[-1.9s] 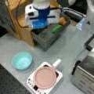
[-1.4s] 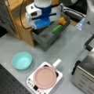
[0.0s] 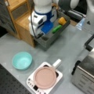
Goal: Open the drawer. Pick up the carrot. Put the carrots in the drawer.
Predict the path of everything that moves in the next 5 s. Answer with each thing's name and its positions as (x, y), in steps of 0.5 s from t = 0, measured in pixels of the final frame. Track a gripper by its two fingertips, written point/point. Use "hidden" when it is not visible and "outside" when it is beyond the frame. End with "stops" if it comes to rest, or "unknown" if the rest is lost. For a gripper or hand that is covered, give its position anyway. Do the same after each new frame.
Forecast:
orange toy carrot: hidden hidden hidden hidden (48, 33) (50, 35) stops
gripper: (43, 33)/(46, 30) (44, 32)/(47, 29) (47, 31)/(50, 28) (47, 30)/(50, 27) (47, 30)/(50, 27) (45, 31)/(52, 25) (44, 31)/(53, 24) (45, 31)/(55, 26) (45, 30)/(58, 29) (48, 30)/(60, 31) (53, 30)/(64, 34)

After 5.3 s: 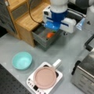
orange toy carrot: (50, 35) (50, 35) (50, 35) (50, 35) (50, 35) (50, 35) (50, 35) (49, 35) (49, 35) (47, 34) (46, 33)
gray fabric drawer: (50, 30) (50, 30) (50, 30) (50, 30) (50, 30) (50, 30) (49, 30) (49, 30) (48, 29) (47, 28) (46, 27)
gripper: (53, 30)/(64, 34) (53, 29)/(62, 35) (54, 29)/(64, 34) (59, 28)/(70, 34) (62, 29)/(73, 34) (64, 32)/(74, 37) (64, 34)/(74, 39) (62, 34)/(72, 39) (61, 32)/(70, 38) (59, 31)/(68, 37) (58, 30)/(67, 36)

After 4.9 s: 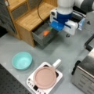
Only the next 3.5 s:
orange toy carrot: (46, 33) (46, 33) (42, 30) (41, 29) stops
gray fabric drawer: (46, 27) (45, 27) (42, 25) (41, 24) stops
gripper: (58, 30)/(67, 36) (56, 29)/(65, 35) (54, 27)/(63, 33) (53, 26)/(62, 31) (53, 26)/(62, 31) (56, 27)/(66, 32) (56, 26)/(67, 31) (58, 24)/(69, 29)

